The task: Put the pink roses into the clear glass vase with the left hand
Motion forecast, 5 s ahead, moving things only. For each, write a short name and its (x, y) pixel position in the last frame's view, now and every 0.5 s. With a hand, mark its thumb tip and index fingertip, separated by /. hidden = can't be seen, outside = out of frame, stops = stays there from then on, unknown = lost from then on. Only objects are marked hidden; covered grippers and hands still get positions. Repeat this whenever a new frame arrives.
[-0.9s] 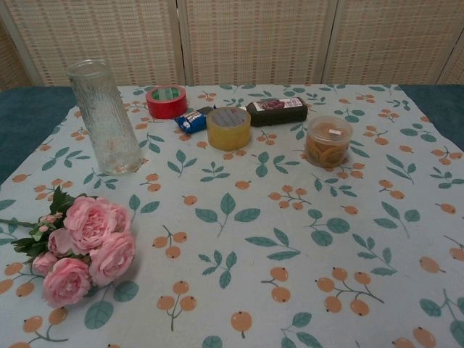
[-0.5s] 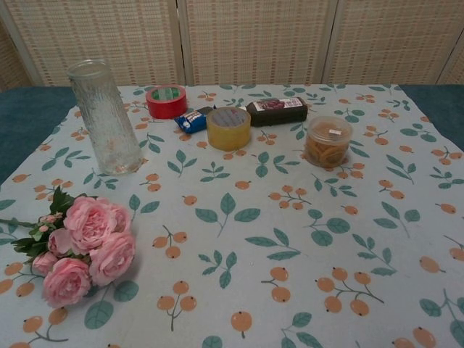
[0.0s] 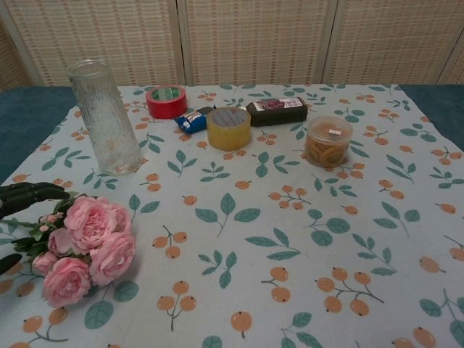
pink rose bouquet: (77, 245) (78, 244) (75, 220) (49, 138) hidden (78, 6) (94, 11) (100, 14) (104, 17) (117, 25) (79, 33)
left robot hand: (20, 256)/(69, 196) (41, 270)/(77, 213) (48, 245)/(70, 201) (35, 181)/(42, 154) outside outside outside outside (98, 16)/(104, 3) (108, 40)/(117, 23) (72, 61)/(69, 37)

